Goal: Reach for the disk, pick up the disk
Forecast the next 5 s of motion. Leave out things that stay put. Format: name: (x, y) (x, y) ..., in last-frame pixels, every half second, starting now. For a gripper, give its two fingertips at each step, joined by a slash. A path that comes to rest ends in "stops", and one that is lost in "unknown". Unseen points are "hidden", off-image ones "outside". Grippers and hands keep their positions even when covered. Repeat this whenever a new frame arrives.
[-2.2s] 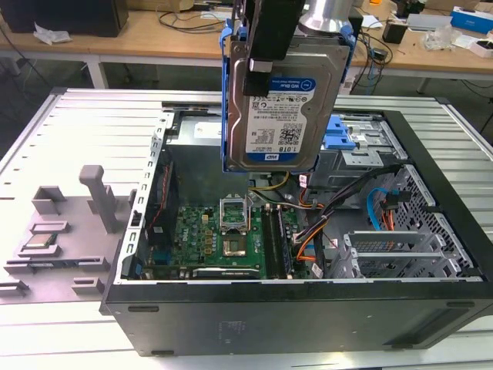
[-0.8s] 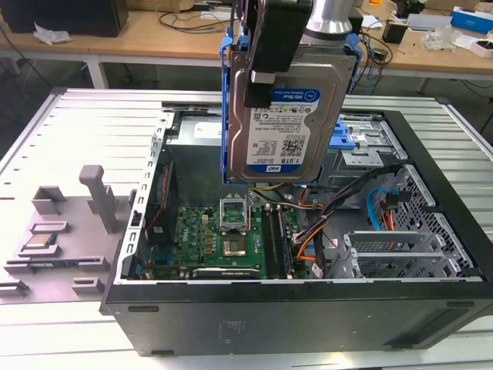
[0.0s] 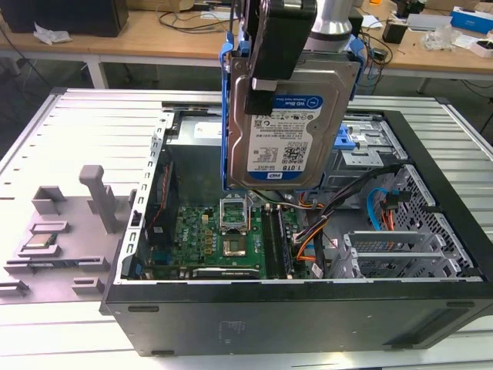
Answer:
hard disk in blue caddy: (283, 122) (285, 128) (287, 134) (288, 140) (306, 141) (327, 142) (338, 142) (352, 143) (367, 143) (377, 143) (386, 143)
gripper: (259, 99)/(262, 116) (260, 104)/(264, 122) (261, 109)/(264, 128) (262, 115)/(265, 135) (284, 117)/(290, 136) (303, 117)/(310, 136) (315, 117)/(323, 136) (326, 117)/(334, 136) (345, 117)/(355, 136) (355, 117)/(366, 136) (364, 117)/(375, 136)

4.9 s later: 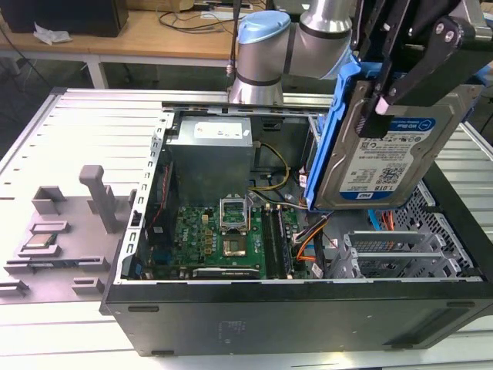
hard disk in blue caddy: (384, 143) (391, 143) (394, 145) (398, 147) (400, 148) (402, 150) (404, 153) (404, 157) (414, 162) (422, 167) (428, 173)
gripper: (362, 117)/(373, 136) (370, 118)/(381, 137) (372, 120)/(384, 140) (376, 122)/(388, 141) (379, 123)/(390, 142) (382, 124)/(394, 144) (382, 128)/(395, 147) (383, 133)/(395, 152) (393, 137)/(405, 157) (405, 144)/(418, 163) (410, 150)/(422, 169)

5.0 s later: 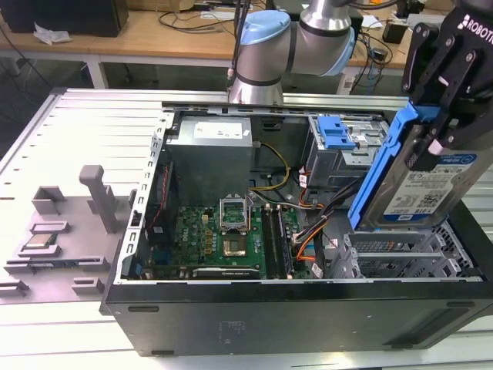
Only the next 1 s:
hard disk in blue caddy: (428, 173) (428, 180) (428, 187)
gripper: (410, 150)/(422, 169) (409, 157)/(421, 176) (410, 164)/(423, 184)

